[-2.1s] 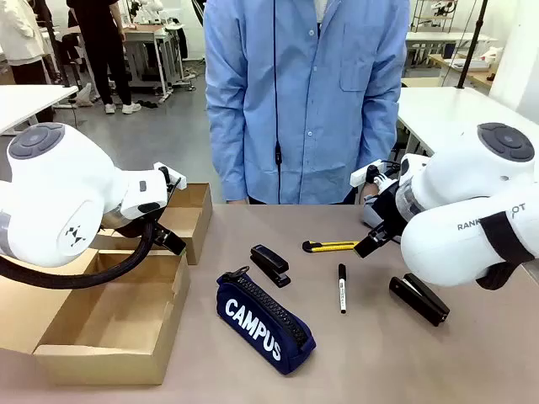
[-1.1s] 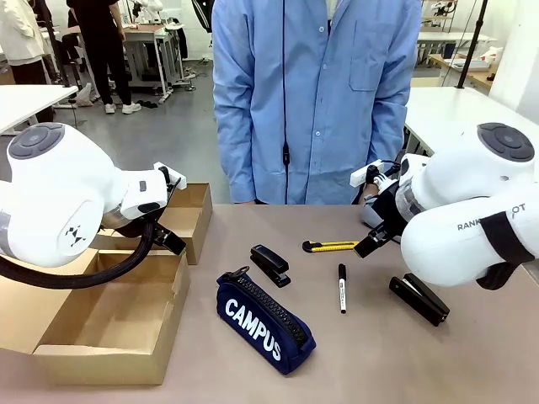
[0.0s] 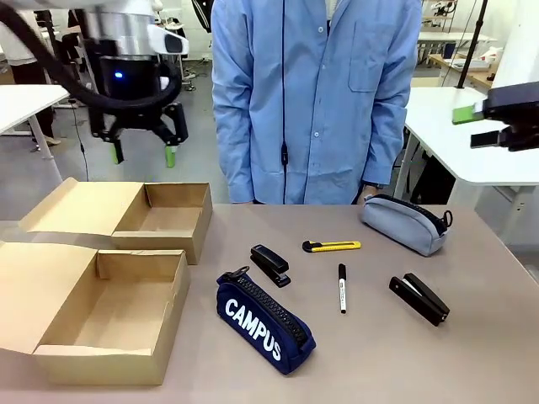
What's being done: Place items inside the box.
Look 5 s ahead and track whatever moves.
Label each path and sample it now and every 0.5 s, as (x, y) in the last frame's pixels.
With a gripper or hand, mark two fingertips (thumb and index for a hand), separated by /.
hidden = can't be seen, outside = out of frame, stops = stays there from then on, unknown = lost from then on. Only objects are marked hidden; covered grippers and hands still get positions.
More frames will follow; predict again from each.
navy CAMPUS pencil case: (265, 322) (265, 322) (265, 322) (265, 322) (265, 322) (265, 322) (265, 322) (265, 322) (265, 322) (262, 295) (227, 235)
hand on the left: (253, 216)/(245, 227) (254, 216)/(246, 227) (256, 215)/(247, 226) (256, 214)/(248, 225) (256, 214)/(248, 225) (256, 214)/(247, 225) (255, 214)/(247, 225) (263, 197)/(259, 210) (275, 234)/(265, 247) (269, 279)/(252, 291) (224, 211)/(215, 225)
robot's left gripper: (169, 169)/(120, 165) (155, 177)/(106, 168) (156, 180)/(107, 171) (160, 174)/(115, 171) (43, 172)/(35, 207) (18, 232)/(16, 281) (17, 218)/(14, 264) stops
robot's right gripper: (464, 144)/(447, 120) (438, 162)/(414, 146) (444, 159)/(420, 144) (446, 162)/(423, 146) outside outside outside outside outside outside (512, 165)/(481, 172)

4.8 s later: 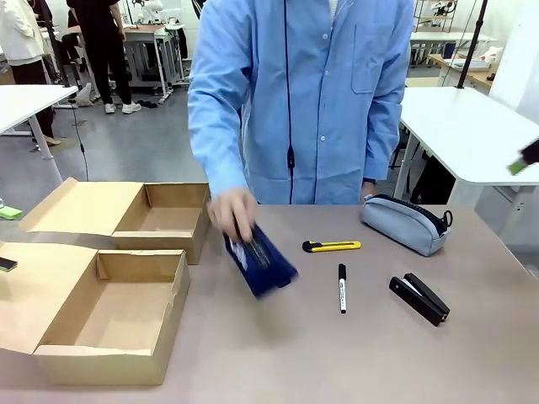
navy CAMPUS pencil case: (257, 254) (183, 207) (155, 198) (159, 215) stops
grey CAMPUS pencil case: (405, 225) (405, 225) (405, 225) (405, 225) (405, 225) (405, 225) (412, 226) (423, 226) (450, 231) (481, 239) (474, 233)
hand on the left: (253, 224)/(248, 240) (180, 191)/(167, 202) (155, 193)/(138, 199) (160, 218)/(144, 218) (189, 184)/(167, 187) (220, 196)/(206, 205) (232, 214)/(224, 225) (231, 215)/(222, 227) (232, 216)/(224, 227) (240, 216)/(232, 227) (248, 216)/(240, 227)
hand on the right: (360, 205)/(365, 216) (354, 206)/(360, 218) (350, 207)/(357, 219) (349, 206)/(355, 219) (343, 206)/(349, 218) (335, 205)/(342, 217) (331, 205)/(339, 217) (332, 204)/(340, 217) (334, 205)/(341, 217) (341, 205)/(347, 215) (358, 202)/(362, 212)
robot's right gripper: outside/(524, 174) (482, 167)/(455, 173) (454, 171)/(431, 179) (406, 181)/(391, 191) (405, 205)/(394, 215) (401, 231)/(395, 234) (403, 231)/(402, 231) (405, 232)/(404, 232) (457, 228)/(455, 229) (487, 243)/(485, 245) (484, 243)/(482, 245)

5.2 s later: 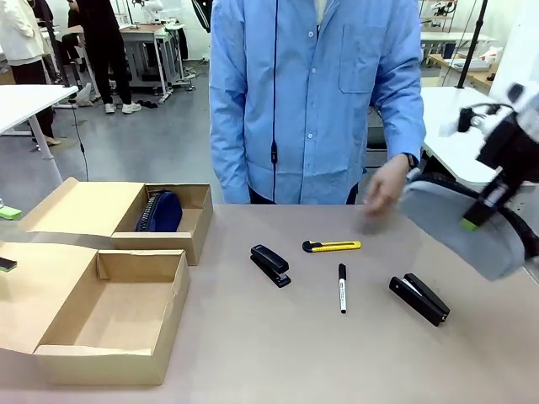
grey CAMPUS pencil case: (467, 226) (492, 242) hidden (537, 229) (512, 209) (448, 158) (307, 127) (310, 120) (275, 156) (230, 204) (185, 251)
black stapler: (419, 299) (419, 296) (384, 251) (301, 179) (236, 179) (194, 214) (187, 221) (188, 223) hidden hidden hidden
hand on the left: (248, 216)/(240, 227) (245, 212)/(236, 223) (252, 196)/(249, 207) (262, 170)/(261, 183) (240, 175)/(230, 192) (204, 214)/(189, 224) (191, 216)/(172, 227) (233, 205)/(224, 213) outside outside outside
hand on the right: (366, 201)/(368, 214) (386, 272)/(411, 288) (368, 238)/(376, 253) (318, 158)/(315, 178) (313, 157)/(312, 178) (343, 199)/(348, 212) (339, 207)/(345, 219) (333, 207)/(340, 219) (330, 207)/(337, 219) stops
robot's right gripper: (469, 226)/(467, 228) (537, 259)/(537, 261) outside outside outside (471, 168)/(470, 170) (310, 136)/(310, 138) (314, 128)/(315, 130) (313, 133)/(314, 136) (214, 244)/(215, 247) (208, 249)/(209, 252)

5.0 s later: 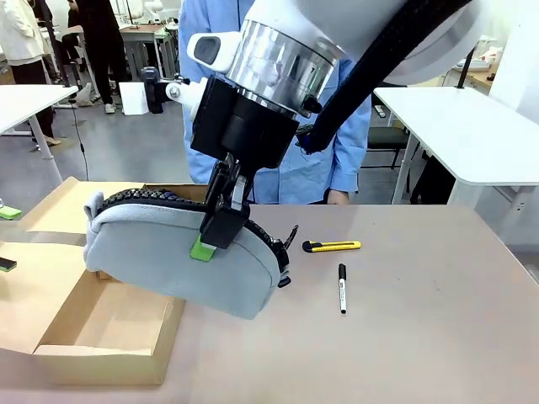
grey CAMPUS pencil case: (185, 251) (185, 251) (146, 274) (114, 295) (113, 297) (77, 303) (90, 310) (100, 310) stops
white marker with black cap: (343, 289) (343, 289) (343, 289) (343, 289) (346, 285) (360, 264) (340, 208) hidden hidden hidden hidden
hand on the left: outside outside outside (254, 215)/(246, 226) (250, 210)/(242, 221) (243, 203)/(236, 212) outside outside (206, 171)/(193, 178) outside outside
hand on the right: (327, 207)/(334, 219) (341, 207)/(348, 219) (351, 203)/(357, 214) (346, 186)/(350, 194) (333, 249)/(337, 272) (349, 246)/(354, 260) (331, 189)/(335, 202) outside outside (352, 209)/(359, 220) outside
robot's right gripper: (208, 249)/(209, 252) (207, 251)/(207, 254) (163, 275)/(162, 277) (111, 289)/(106, 290) (117, 288)/(112, 288) (88, 284)/(83, 283) (100, 296)/(96, 295) (98, 303)/(94, 302) (112, 302)/(108, 301) (101, 309)/(98, 308) (104, 298)/(101, 296)

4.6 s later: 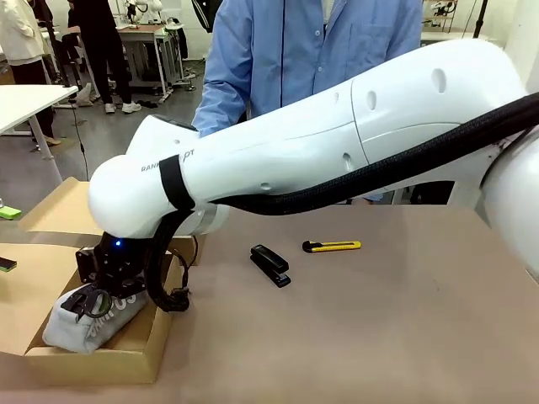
grey CAMPUS pencil case: (99, 311) (104, 312) (108, 312) (111, 311) stops
yellow utility knife: (332, 246) (332, 246) (332, 246) (332, 246) (332, 246) (332, 246) (332, 246) (332, 246) (332, 246) (315, 223) (282, 178)
hand on the left: outside outside outside outside outside outside outside outside outside (259, 200)/(255, 216) (278, 172)/(281, 197)
hand on the right: (352, 209)/(359, 220) outside outside outside outside outside (331, 209)/(339, 221) (336, 214)/(342, 227) (330, 231)/(333, 245) (312, 218)/(312, 231) (289, 176)/(287, 186)
robot's right gripper: (101, 308)/(97, 306) (106, 297)/(104, 295) (113, 311)/(110, 310) (128, 319)/(99, 306) (132, 318)/(92, 300) (129, 314)/(85, 293) (172, 269)/(118, 244) (290, 292)/(234, 274) (306, 270)/(257, 243) (435, 232)/(427, 176) (502, 247)/(515, 194)

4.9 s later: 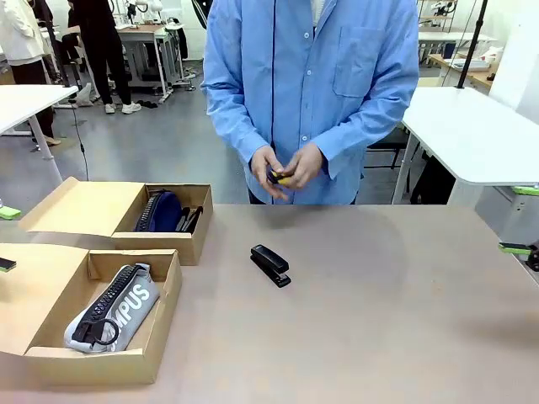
cardboard box with hinged lid: (131, 220) (131, 220) (131, 220) (131, 220) (131, 220) (131, 220) (131, 220) (131, 220) (141, 218) (163, 215) (162, 218)
hand on the left: (281, 171)/(286, 198) (264, 175)/(264, 194) (247, 180)/(243, 190) (237, 195)/(230, 203) (233, 215)/(225, 226) (230, 216)/(221, 227) (223, 211)/(214, 220) (174, 188)/(168, 198) (136, 152)/(133, 174) (171, 130)/(160, 161) (204, 171)/(189, 170)
hand on the right: (284, 173)/(281, 183) (308, 187)/(309, 198) (332, 202)/(337, 214) (341, 211)/(348, 222) (332, 210)/(339, 221) outside outside (212, 192)/(206, 204) (181, 215)/(172, 230) (186, 209)/(181, 226) (184, 200)/(192, 220)
robot's right gripper: (503, 245)/(516, 191) (492, 242)/(502, 187) (494, 242)/(505, 186) (459, 258)/(460, 206) (305, 299)/(278, 288) (298, 291)/(269, 297) (282, 262)/(247, 273) (290, 261)/(255, 270) (285, 267)/(251, 275) (375, 275)/(343, 268) (525, 306)/(509, 286)

